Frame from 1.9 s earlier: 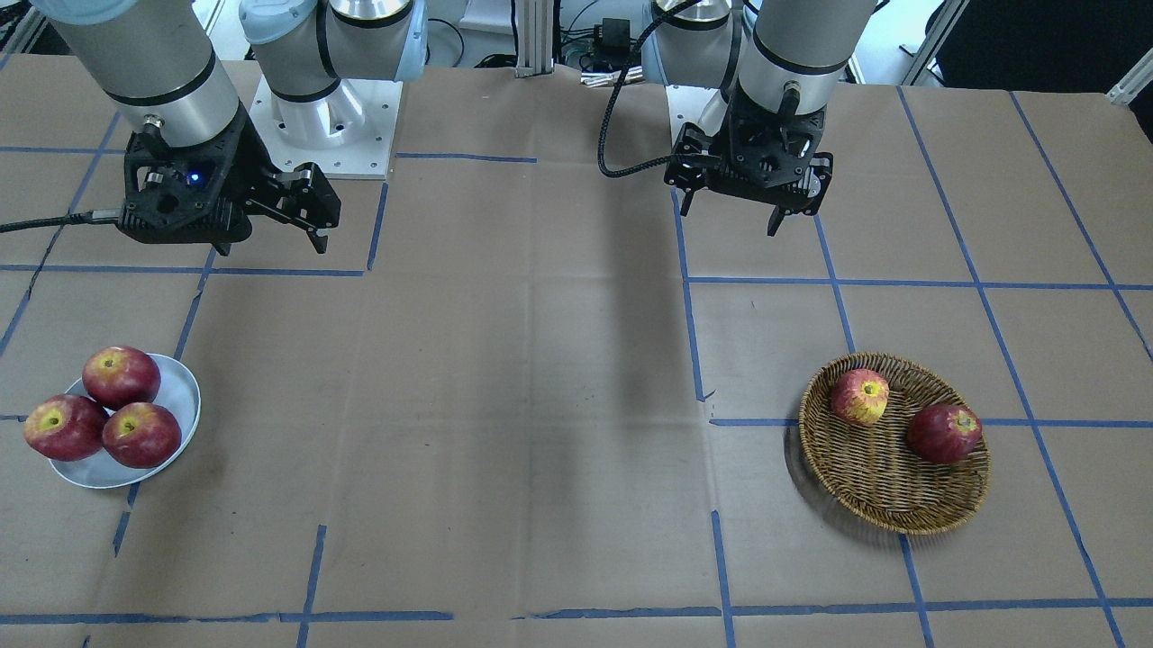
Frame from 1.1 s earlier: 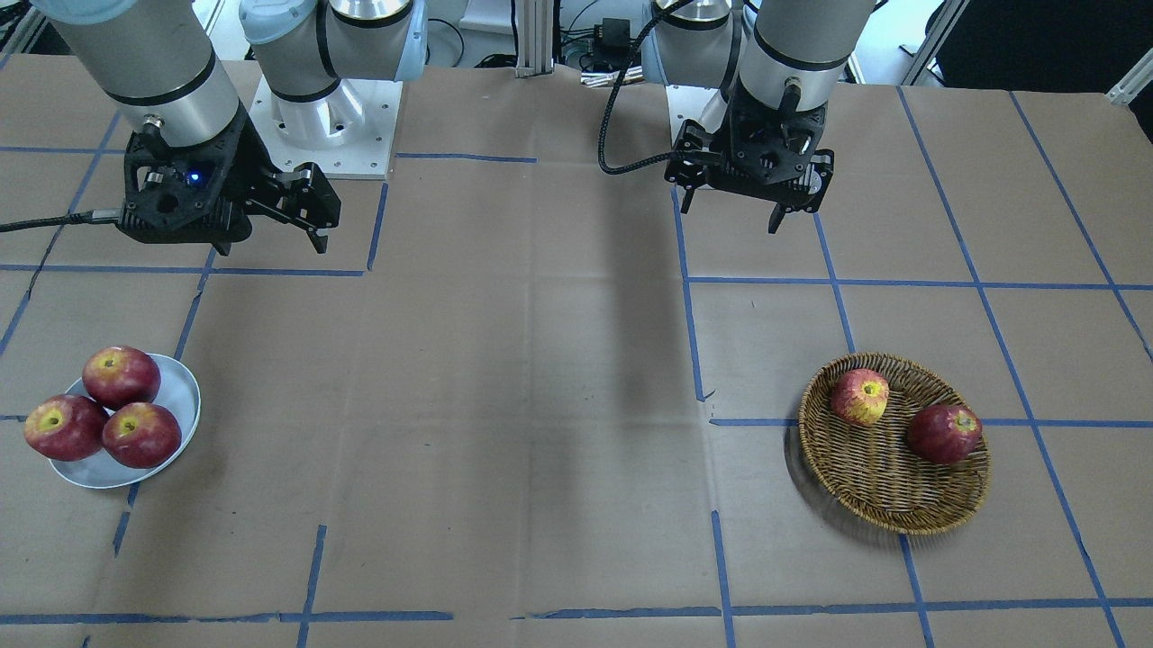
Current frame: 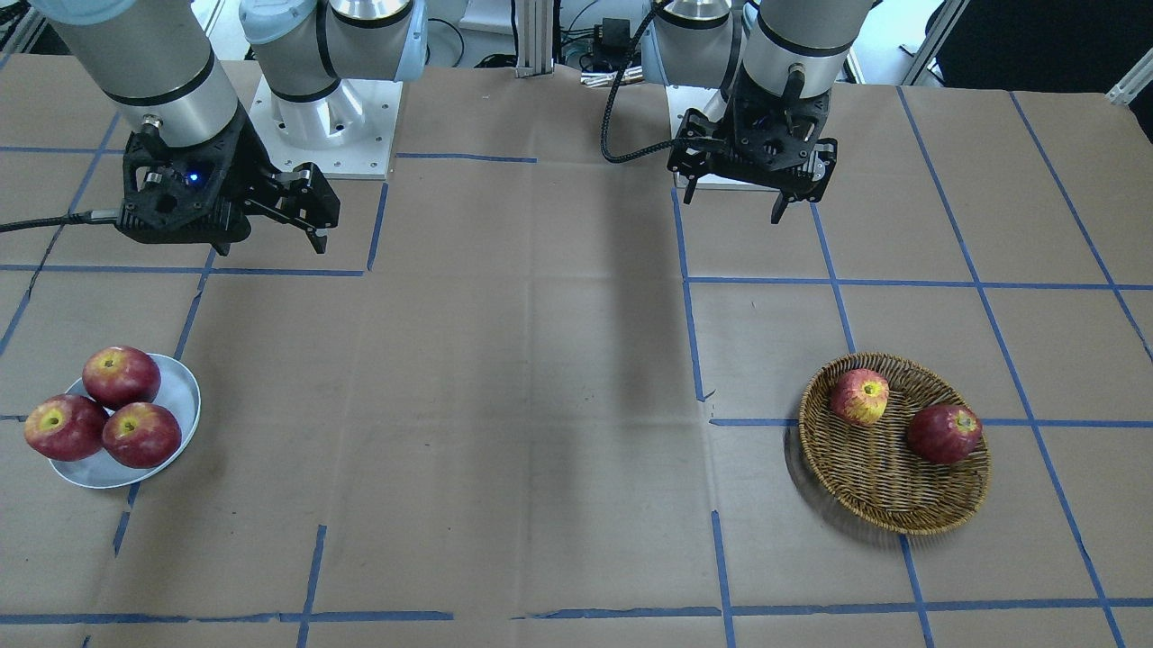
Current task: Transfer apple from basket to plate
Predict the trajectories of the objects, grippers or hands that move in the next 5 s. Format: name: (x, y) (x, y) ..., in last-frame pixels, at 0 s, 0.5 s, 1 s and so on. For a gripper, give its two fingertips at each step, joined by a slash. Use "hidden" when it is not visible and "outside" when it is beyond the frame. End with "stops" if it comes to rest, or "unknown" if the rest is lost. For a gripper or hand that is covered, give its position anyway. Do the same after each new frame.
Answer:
red-yellow apple: (859, 396) (859, 396) (859, 396) (859, 396) (859, 396) (859, 397) (859, 399) (858, 401) (851, 401) (847, 401) (737, 397)
robot's left gripper: (768, 218)/(690, 200) (770, 208)/(691, 190) (787, 240)/(712, 218) (856, 318)/(788, 290) (898, 374)/(835, 347) (896, 394)/(837, 367) (887, 406)/(832, 381) (871, 405)/(836, 389) (859, 404)/(824, 387) (857, 405)/(822, 387) (800, 390)/(759, 371)

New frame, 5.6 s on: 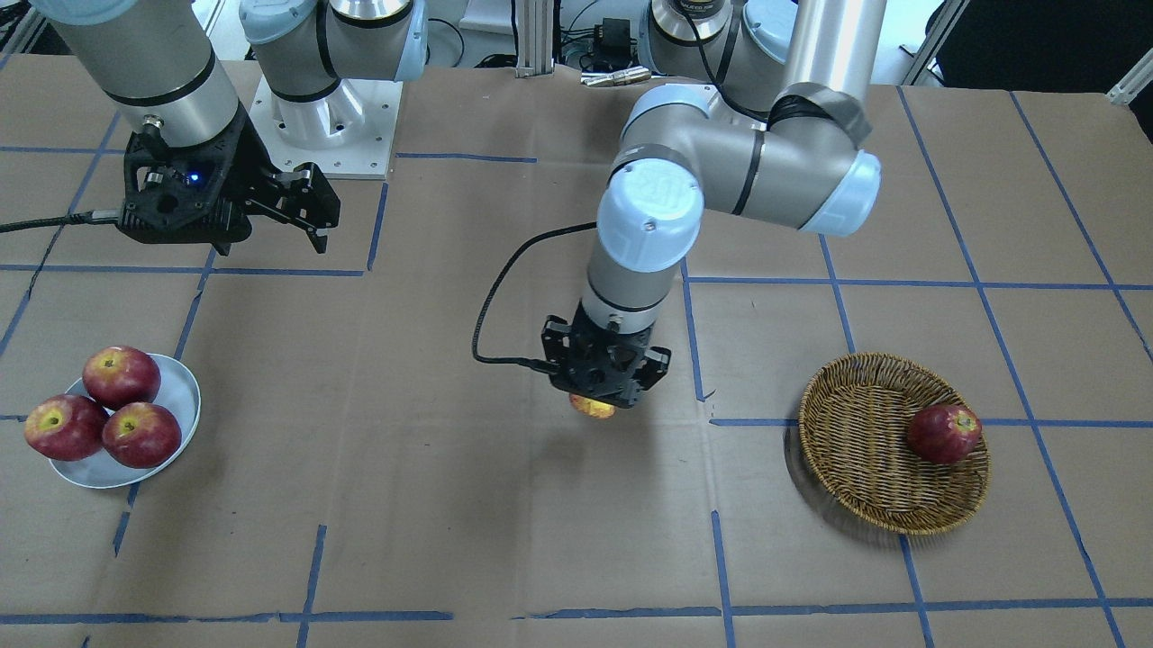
red-yellow apple: (593, 392) (576, 379) (559, 366) (544, 355) stops
robot's left gripper: (618, 390)/(573, 376) (545, 408)/(504, 394) (542, 410)/(501, 396) (548, 407)/(504, 392) (633, 369)/(562, 351) (765, 247)/(680, 229) (826, 171)/(737, 153) (831, 164)/(742, 147) (829, 171)/(742, 153) (820, 175)/(735, 157) (820, 176)/(735, 158)
robot's right gripper: (321, 247)/(233, 249) (321, 247)/(232, 249) (321, 247)/(232, 249) (321, 247)/(232, 249) (321, 247)/(233, 249) (340, 240)/(252, 240) (404, 241)/(319, 238) (523, 280)/(447, 276) (578, 320)/(510, 320) (570, 362)/(509, 362) (570, 368)/(510, 369)

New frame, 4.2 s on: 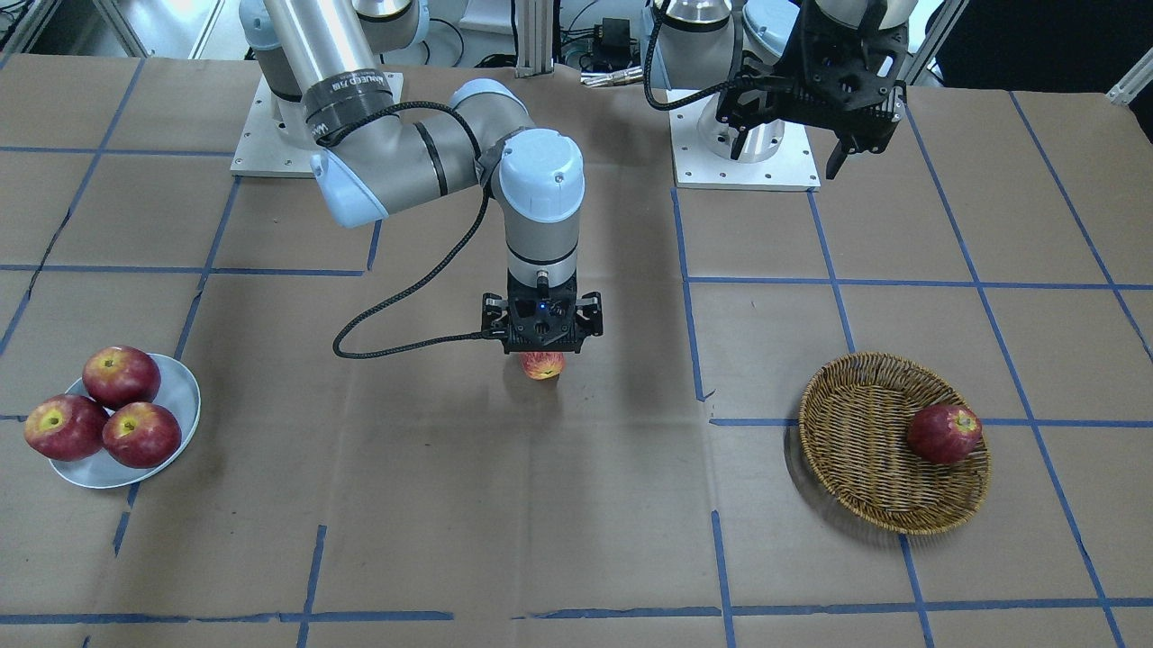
red-yellow apple: (539, 351) (539, 351) (539, 351) (539, 352) (429, 347) (273, 339) (130, 342) (57, 360) (67, 384) (77, 409) (82, 404)
robot's right gripper: (575, 344)/(510, 344) (570, 369)/(510, 369) (570, 368)/(511, 368) (559, 370)/(523, 370) (529, 352)/(491, 350) (354, 347)/(310, 344) (144, 350)/(96, 350) (93, 380)/(47, 383) (102, 410)/(58, 413) (105, 420)/(40, 425) (93, 399)/(4, 408)

